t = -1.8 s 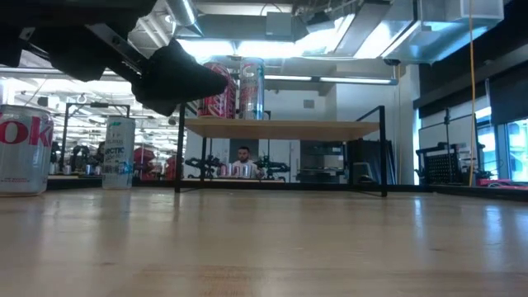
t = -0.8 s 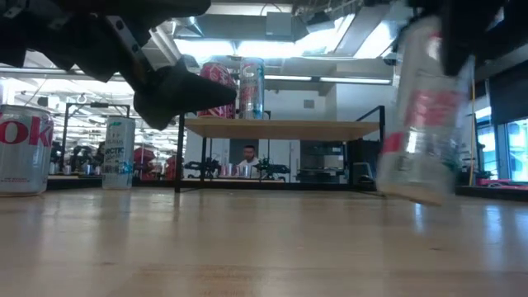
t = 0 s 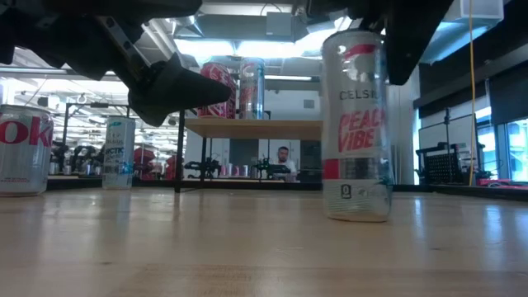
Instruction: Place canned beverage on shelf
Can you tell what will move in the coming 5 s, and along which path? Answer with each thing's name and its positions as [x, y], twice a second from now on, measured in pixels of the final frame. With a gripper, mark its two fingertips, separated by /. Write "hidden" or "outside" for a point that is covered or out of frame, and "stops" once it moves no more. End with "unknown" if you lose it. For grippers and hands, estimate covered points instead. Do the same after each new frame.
Celsius Peach Vibe can: [356, 125] [352, 125] [351, 125] [350, 125] [346, 125] [328, 86] [282, 44] [257, 43] [255, 61] [253, 78] [252, 82]
robot's left gripper: [231, 94]/[200, 11] [232, 95]/[203, 15] [234, 96]/[209, 22] [234, 97]/[210, 26] [234, 96]/[210, 27] [233, 93]/[201, 23] [240, 95]/[203, 51] [252, 122]/[238, 101] stops
robot's right gripper: [392, 89]/[365, 112] [428, 75]/[404, 80] [416, 98]/[405, 120] [383, 111]/[375, 126] [327, 116]/[327, 127] [320, 101]/[318, 109] [253, 17]/[260, 29] [251, 43]/[258, 52] [244, 71]/[252, 78] [240, 71]/[255, 80] [249, 46]/[265, 58]

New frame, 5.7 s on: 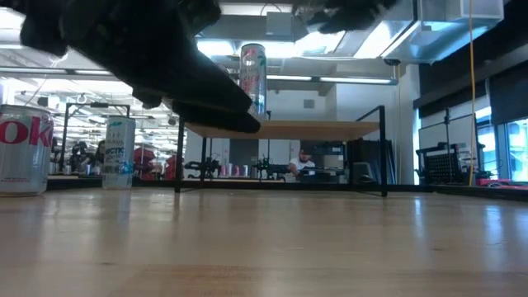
Celsius Arctic Vibe can: [118, 153] [118, 153] [118, 153] [118, 153] [118, 153] [119, 153] [122, 153] [144, 141] [170, 127] [213, 118] [245, 130]
robot's left gripper: [260, 129]/[252, 109] [207, 121]/[198, 131] [142, 81]/[153, 80] [133, 80]/[151, 85] [120, 110]/[141, 113] [109, 130]/[132, 132] [116, 140]/[132, 141] [121, 117]/[132, 116] [154, 107]/[161, 96] [211, 98]/[224, 85] [240, 114]/[260, 99]
robot's right gripper: [325, 10]/[320, 35] [330, 2]/[318, 27] [319, 22]/[314, 37] [318, 35]/[318, 44] [324, 57]/[324, 52] [324, 55]/[323, 52] [323, 53]/[322, 51] [323, 54]/[322, 50] [328, 56]/[322, 55] [343, 75]/[331, 75] [352, 87]/[339, 87]

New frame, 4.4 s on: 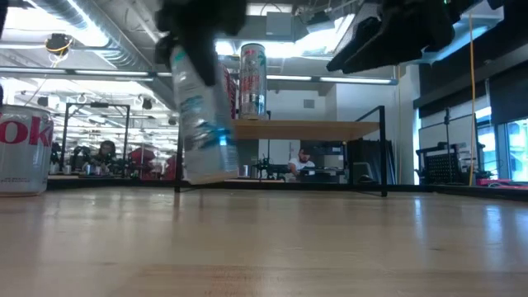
Celsius Arctic Vibe can: [204, 114] [243, 130] [253, 130] [254, 129] [256, 128] [257, 129] [256, 131] [252, 132] [250, 132] [272, 93] [300, 44]
robot's left gripper: [199, 99]/[211, 86] [234, 114]/[251, 101] [243, 101]/[264, 80] [202, 67]/[210, 48] [184, 127]/[188, 120] [211, 131]/[220, 126] [223, 125]/[229, 116] [190, 161]/[190, 160] [195, 169]/[197, 169] [197, 168]/[201, 165] [219, 145]/[232, 138]
robot's right gripper: [341, 71]/[328, 70] [352, 87]/[339, 87] [350, 84]/[338, 86] [352, 62]/[329, 80] [298, 69]/[282, 91] [264, 92]/[265, 102] [285, 115]/[288, 109] [270, 79]/[268, 95] [227, 85]/[237, 95] [253, 44]/[259, 48] [298, 21]/[305, 29]

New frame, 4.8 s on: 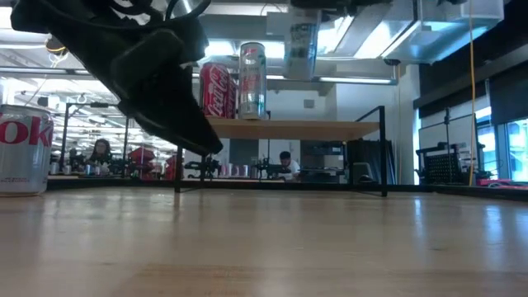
Celsius Arctic Vibe can: [303, 36] [296, 55] [289, 75] [283, 90] stops
robot's left gripper: [211, 153]/[221, 149] [227, 135]/[242, 125] [228, 131]/[245, 122] [229, 128]/[246, 120] [229, 128]/[247, 119] [252, 95]/[265, 63] [278, 82]/[292, 19] [292, 44]/outside [292, 44]/outside [292, 44]/outside [292, 47]/outside
robot's right gripper: [293, 3]/[300, 8] [290, 45]/[297, 52] [276, 71]/[284, 76] [273, 69]/[285, 75] [318, 25]/[323, 39] outside/[412, 35] outside outside outside outside outside

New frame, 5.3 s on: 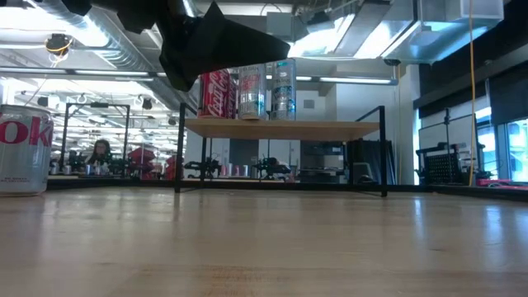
Celsius Arctic Vibe can: hidden hidden hidden [407, 127] [404, 129] [400, 130] [398, 131] [398, 131] [396, 131] [393, 131] [384, 120]
robot's left gripper: [291, 50]/outside [289, 50]/outside [286, 52]/outside [279, 71]/outside [272, 77]/[286, 2] [271, 79]/[284, 6] [269, 85]/[283, 15] [275, 91]/[292, 28] [275, 90]/[292, 28] [275, 90]/[292, 28] [273, 88]/[289, 24]
robot's right gripper: outside outside [474, 37]/[465, 76] [405, 86]/[408, 106] [384, 84]/[386, 113] [429, 21]/[419, 57] [487, 7]/[457, 69] [470, 87]/[432, 126] [441, 131]/[410, 145] [382, 132]/[362, 143] [371, 137]/[360, 142]

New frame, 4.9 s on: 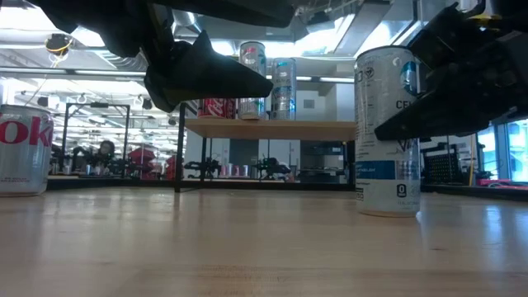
Celsius Arctic Vibe can: [388, 131] [367, 73] [335, 37] [310, 52] [292, 75] [286, 82] stops
robot's left gripper: [274, 89]/[289, 25] [271, 85]/[282, 8] [291, 88]/[308, 40] [299, 104]/[317, 83] [302, 116]/[322, 104] [302, 117]/[322, 105] [302, 117]/[322, 105] [302, 115]/[322, 104] [240, 69]/[256, 51] [95, 87]/[111, 93] [60, 96]/[74, 103]
robot's right gripper: [371, 138]/[361, 143] [356, 83]/[344, 95] [323, 22]/[322, 33] [300, 52]/[301, 59] [279, 74]/[282, 79] [276, 80]/[280, 87] [276, 72]/[282, 82] [301, 14]/[306, 28] [322, 12]/[308, 33] [324, 15]/[308, 36] [325, 34]/[308, 53]

